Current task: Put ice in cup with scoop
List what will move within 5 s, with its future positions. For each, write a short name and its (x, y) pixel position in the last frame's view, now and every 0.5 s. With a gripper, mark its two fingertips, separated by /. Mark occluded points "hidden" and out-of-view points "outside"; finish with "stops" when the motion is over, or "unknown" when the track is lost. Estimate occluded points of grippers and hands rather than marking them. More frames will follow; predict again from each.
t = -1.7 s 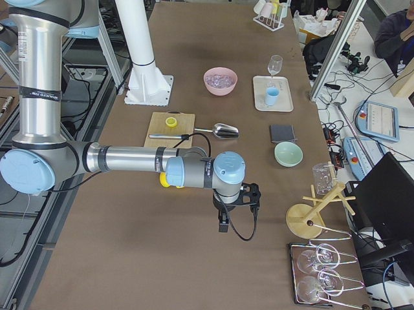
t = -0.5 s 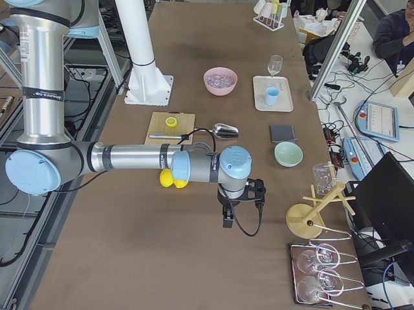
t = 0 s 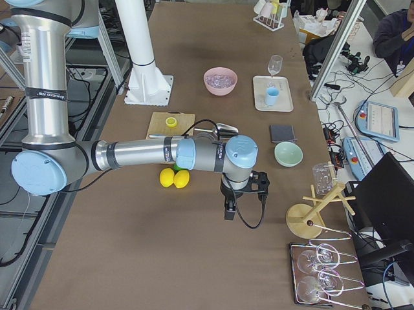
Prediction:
robot's left gripper: outside outside outside/(232, 4) (241, 13)/(233, 17) (246, 27)/(235, 29) (241, 37)/(229, 38) (236, 50)/(223, 50) (233, 60)/(220, 59) (233, 67)/(220, 67) (231, 71)/(218, 71) (229, 73)/(216, 73)
robot's right gripper: (229, 193)/(228, 216) (230, 185)/(230, 208) (229, 161)/(229, 181) (226, 134)/(225, 151) (215, 118)/(214, 133) (203, 118)/(201, 131) (200, 124)/(199, 137) (200, 127)/(199, 138) stops

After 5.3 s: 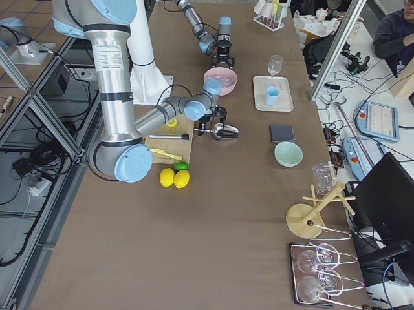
metal ice scoop: (221, 131) (223, 128) (226, 125) (232, 121) (240, 117) (237, 106) (231, 96) (225, 91) (215, 85) (210, 80) (209, 77)
robot's right gripper: (200, 129)/(199, 135) (200, 130)/(200, 133) (200, 127)/(200, 130) (212, 127)/(213, 130) (221, 130)/(223, 132) (220, 120)/(222, 122) (213, 106)/(215, 109) (209, 100)/(212, 102) (204, 90)/(207, 91) (191, 87)/(195, 89) (191, 79)/(194, 81)

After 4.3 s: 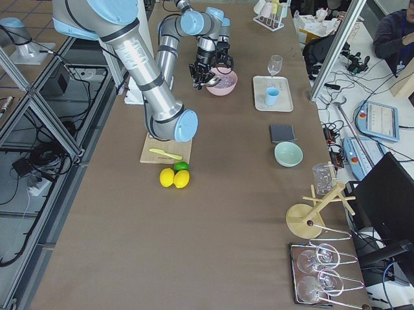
metal ice scoop: (210, 81) (210, 79) (209, 76) (208, 73) (209, 74) (210, 76) (211, 76) (212, 78) (214, 80) (216, 81) (217, 82)
robot's right gripper: (196, 88)/(199, 90) (189, 83)/(192, 85) (195, 75)/(198, 77) (195, 72)/(198, 74) (195, 71)/(198, 73) (195, 74)/(198, 76) (194, 75)/(197, 77) (196, 77)/(198, 79) (197, 78)/(200, 80) (199, 79)/(202, 80) (201, 82)/(204, 84)

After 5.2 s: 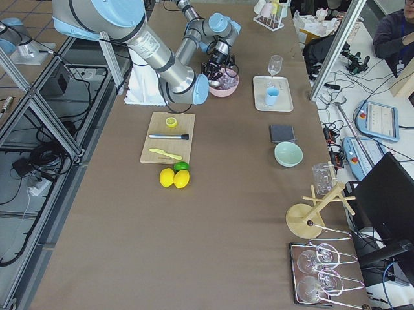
robot's right gripper: (202, 84)/(205, 86) (202, 86)/(205, 88) (200, 90)/(203, 92) (202, 91)/(205, 92) (204, 92)/(207, 93) (206, 94)/(209, 95) (205, 96)/(208, 96) (205, 98)/(208, 98) (204, 98)/(207, 99) (204, 96)/(207, 96) (207, 92)/(211, 93)

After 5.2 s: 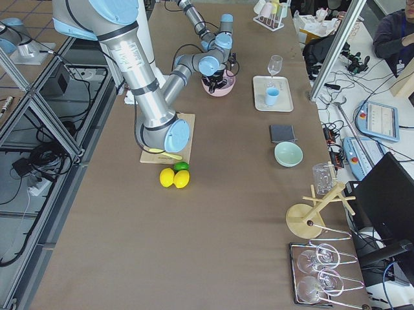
metal ice scoop: (219, 83) (224, 84) (230, 84) (240, 84) (250, 83) (254, 84) stops
robot's left gripper: (230, 71)/(217, 71) (230, 71)/(216, 70) (234, 64)/(221, 64) (241, 46)/(228, 47) (244, 30)/(233, 32) (242, 23)/(234, 25) (243, 10)/(237, 15) outside/(234, 3) outside/(232, 1) stops
robot's right gripper: (209, 91)/(212, 92) (213, 91)/(216, 92) (215, 92)/(218, 94) (219, 87)/(221, 90) (231, 84)/(233, 87) (239, 83)/(240, 86) (240, 83)/(242, 86) (238, 81)/(239, 84) stops

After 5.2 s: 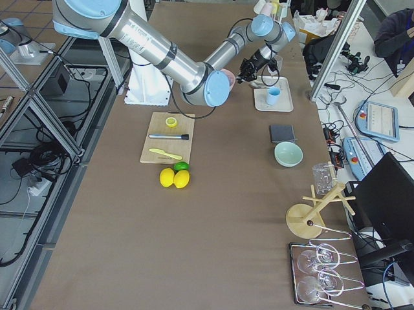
metal ice scoop: (254, 84) (244, 91) (234, 98) (231, 111) (228, 123) (225, 133) stops
robot's right gripper: (236, 80)/(238, 83) (225, 90)/(226, 93) (210, 101)/(211, 104) (207, 122)/(207, 125) (202, 130)/(202, 133) (203, 133)/(203, 136) (204, 135)/(204, 138) (204, 134)/(204, 137) (204, 128)/(204, 139) (208, 124)/(207, 138) (216, 131)/(219, 146)

